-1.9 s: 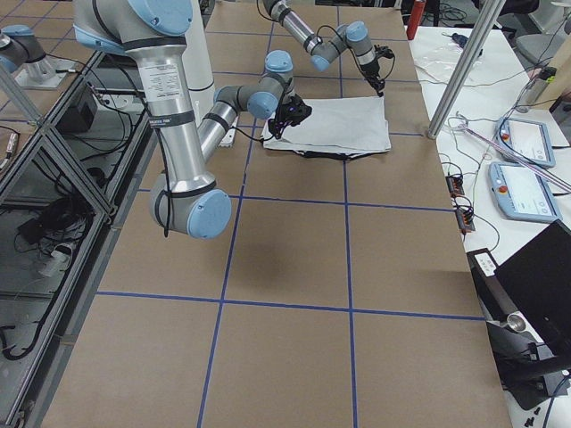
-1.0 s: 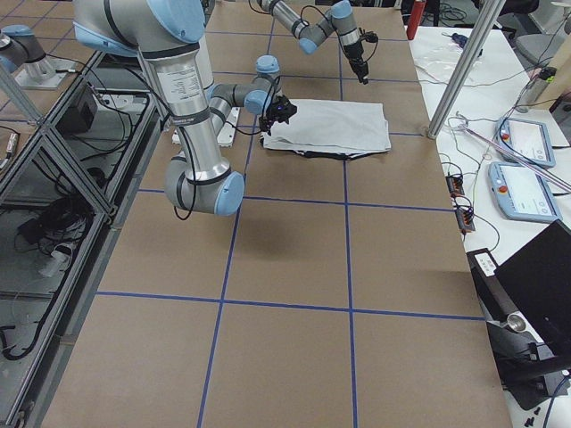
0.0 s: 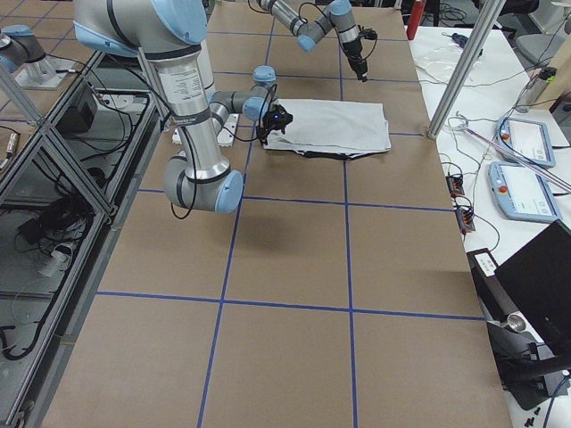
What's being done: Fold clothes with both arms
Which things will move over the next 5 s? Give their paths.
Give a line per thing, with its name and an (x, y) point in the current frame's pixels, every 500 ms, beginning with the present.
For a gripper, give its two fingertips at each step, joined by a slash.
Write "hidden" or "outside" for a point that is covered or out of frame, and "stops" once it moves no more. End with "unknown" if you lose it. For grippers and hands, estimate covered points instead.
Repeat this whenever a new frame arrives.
robot's left gripper: (361, 81)/(365, 83) (360, 80)/(364, 82) (360, 79)/(364, 81) (359, 77)/(363, 79) (357, 74)/(361, 76) (357, 73)/(361, 75) (349, 76)/(354, 77) (315, 87)/(320, 88) (280, 101)/(285, 103) (269, 104)/(274, 106) (270, 105)/(271, 106)
robot's right gripper: (283, 134)/(267, 144) (284, 134)/(268, 144) (283, 136)/(267, 145) (282, 137)/(268, 145) (277, 141)/(274, 143) (281, 137)/(279, 138) (282, 133)/(281, 134) stops

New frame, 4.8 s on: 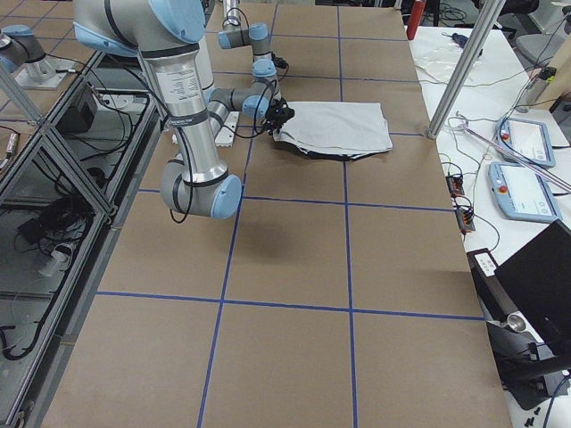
light grey shirt with black trim: (333, 128) (318, 128) (304, 128) (301, 129) (308, 131) (315, 133) (319, 132) stops
robot's left gripper: (269, 105)/(273, 106) (269, 102)/(269, 102) (256, 86)/(256, 86) (267, 71)/(267, 71) (303, 77)/(303, 77) (324, 87)/(324, 87) (343, 94)/(343, 94) (361, 89)/(366, 92) (356, 82)/(360, 86) (344, 59)/(344, 64) (341, 29)/(337, 34)
robot's right gripper: (281, 132)/(279, 133) (279, 132)/(278, 133) (255, 123)/(253, 123) (262, 116)/(261, 116) (295, 123)/(294, 124) (313, 132)/(312, 133) (337, 139)/(334, 140) (373, 137)/(358, 147) (370, 137)/(354, 149) (363, 163)/(350, 180) (361, 218)/(354, 241)

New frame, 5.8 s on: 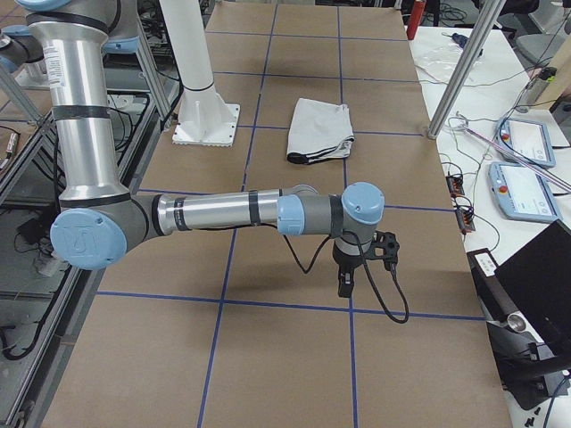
robot's left gripper: outside/(330, 2) outside/(329, 0) outside stops
robot's right gripper: (342, 262)/(342, 293) (330, 262)/(330, 292) (327, 261)/(326, 292) (323, 256)/(322, 286) (323, 255)/(323, 285) (325, 255)/(325, 284) (323, 256)/(323, 285) stops

